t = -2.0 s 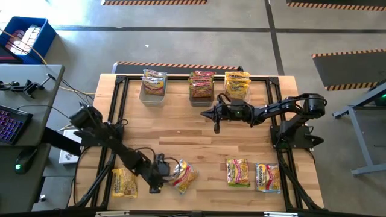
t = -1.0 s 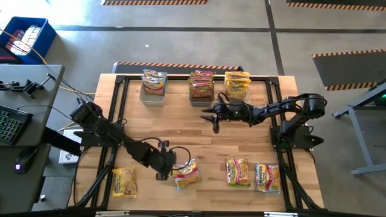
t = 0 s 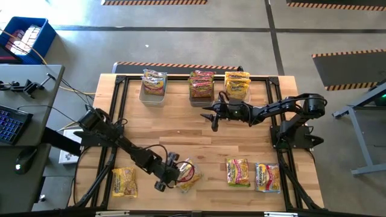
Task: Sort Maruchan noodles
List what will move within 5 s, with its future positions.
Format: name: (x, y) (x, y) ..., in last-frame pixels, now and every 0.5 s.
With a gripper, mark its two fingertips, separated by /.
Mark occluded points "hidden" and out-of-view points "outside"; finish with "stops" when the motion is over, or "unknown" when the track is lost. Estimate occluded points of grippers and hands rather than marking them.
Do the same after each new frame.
blue noodle packet: (187, 175) (188, 160) (185, 143) (185, 142) (185, 142) (185, 140) (183, 141) (182, 141) (176, 142) (173, 145) (171, 145)
robot's left gripper: (177, 171)/(175, 176) (178, 157)/(178, 158) (176, 143)/(176, 143) (176, 140)/(176, 140) (177, 140)/(177, 140) (178, 138)/(178, 138) (178, 137)/(178, 137) (173, 137)/(173, 137) (167, 138)/(168, 143) (168, 138)/(170, 148) (168, 143)/(169, 151)
robot's right gripper: (200, 114)/(202, 109) (200, 124)/(200, 118) (200, 139)/(200, 132) (195, 145)/(193, 138) (194, 143)/(192, 137) (191, 147)/(189, 141) (187, 150)/(185, 144) (185, 144)/(184, 143) (183, 142)/(183, 142) (175, 146)/(175, 145) (175, 145)/(174, 145)

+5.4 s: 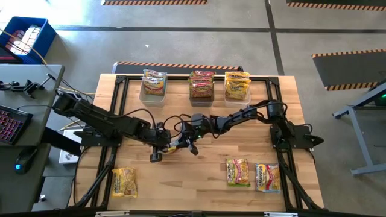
blue noodle packet: (170, 145) (162, 118) (154, 90) (154, 85) (154, 89) (154, 93) stops
robot's left gripper: (167, 146)/(167, 146) (161, 125)/(161, 125) (151, 92)/(151, 92) (153, 86)/(153, 86) (152, 86)/(152, 86) (154, 86)/(153, 88) (154, 87)/(154, 87) (165, 99)/(165, 100) (178, 125)/(178, 125) (180, 140)/(180, 140) (185, 145)/(185, 145)
robot's right gripper: (175, 147)/(175, 145) (184, 137)/(183, 133) (196, 125)/(196, 125) (199, 124)/(199, 124) (199, 124)/(199, 124) (199, 124)/(199, 124) (199, 124)/(199, 124) (196, 121)/(196, 121) (192, 122)/(192, 122) (207, 140)/(207, 140) (237, 167)/(237, 167)

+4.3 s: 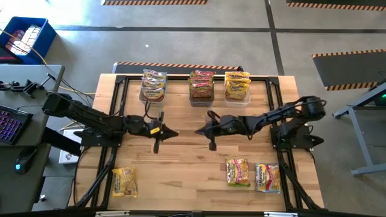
green and pink noodle packet: (238, 172) (238, 172) (238, 172) (226, 175) (221, 174) (217, 171) (214, 162) (212, 159) (207, 159) (204, 159) (201, 157)
robot's left gripper: (179, 135)/(179, 135) (183, 144)/(183, 144) (186, 145)/(185, 145) (187, 147)/(186, 148) (184, 152)/(184, 155) (184, 154)/(183, 157) (185, 155)/(185, 160) (197, 149)/(196, 156) (199, 150)/(198, 157) (196, 153)/(194, 159) (189, 153)/(189, 153)
robot's right gripper: (195, 132)/(195, 132) (226, 163)/(226, 163) (247, 169)/(247, 169) (227, 172)/(227, 172) (240, 181)/(240, 181) (214, 181)/(214, 181) (206, 169)/(206, 169) (222, 163)/(222, 163) (218, 160)/(218, 160) (215, 160)/(215, 160) (208, 155)/(208, 155)

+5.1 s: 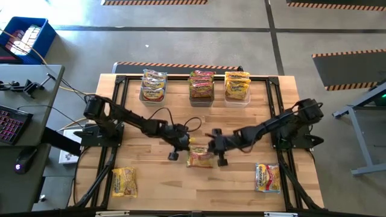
green and pink noodle packet: (200, 157) (196, 155) (197, 154) (197, 154) (197, 155) (197, 156) (198, 156) (197, 153) (196, 144) (199, 123) (199, 93)
robot's left gripper: (189, 151)/(189, 151) (188, 143)/(188, 143) (192, 142)/(192, 142) (192, 140)/(191, 143) (195, 136)/(191, 143) (194, 143)/(191, 147) (195, 145)/(195, 145) (197, 140)/(197, 140) (197, 130)/(196, 130) (182, 117)/(182, 118) (178, 115)/(178, 116)
robot's right gripper: (208, 152)/(208, 152) (205, 140)/(205, 139) (204, 149)/(206, 143) (203, 152)/(204, 146) (203, 152)/(203, 146) (203, 152)/(203, 146) (202, 154)/(203, 148) (197, 160)/(197, 153) (195, 153)/(196, 150) (202, 130)/(202, 127) (205, 100)/(205, 97)

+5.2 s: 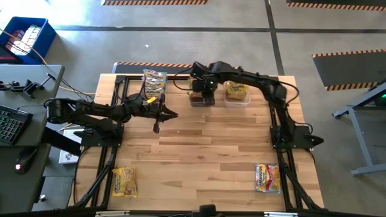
yellow noodle packet: (124, 182) (124, 182) (124, 182) (124, 182) (124, 182) (124, 182) (124, 182) (124, 182) (135, 175) (161, 157) (161, 154)
robot's left gripper: (178, 115)/(178, 116) (178, 116)/(178, 117) (178, 116)/(178, 117) (178, 116)/(178, 117) (179, 115)/(178, 116) (178, 119)/(178, 120) (163, 142)/(163, 142) (127, 178)/(127, 178) (128, 180)/(129, 180) (161, 155)/(161, 156) (154, 154)/(154, 156)
robot's right gripper: (204, 96)/(204, 93) (206, 98)/(205, 95) (205, 99)/(203, 92) (202, 95)/(202, 91) (202, 89)/(202, 86) (193, 101)/(193, 101) (196, 117)/(196, 117) stops

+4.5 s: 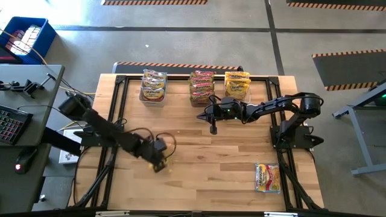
yellow noodle packet: (161, 157) (161, 154) (162, 151) (164, 146) (170, 137) (174, 134) (175, 133) (176, 134) (176, 134) (177, 134) (191, 119)
robot's left gripper: (161, 155)/(161, 156) (154, 154)/(154, 156) (147, 150)/(151, 157) (151, 150)/(152, 153) (159, 127)/(159, 127) (167, 127)/(167, 127) (169, 127)/(169, 127) (170, 126)/(170, 126) (171, 127)/(171, 127) (171, 127)/(171, 128) (161, 124)/(163, 127)
robot's right gripper: (197, 117)/(197, 117) (197, 117)/(197, 117) (197, 117)/(197, 117) (197, 117)/(197, 117) (194, 123)/(193, 118) (188, 133)/(185, 125) (179, 133)/(177, 126) (176, 137)/(174, 129) (176, 140)/(174, 133) (175, 138)/(174, 136) (182, 131)/(182, 128)

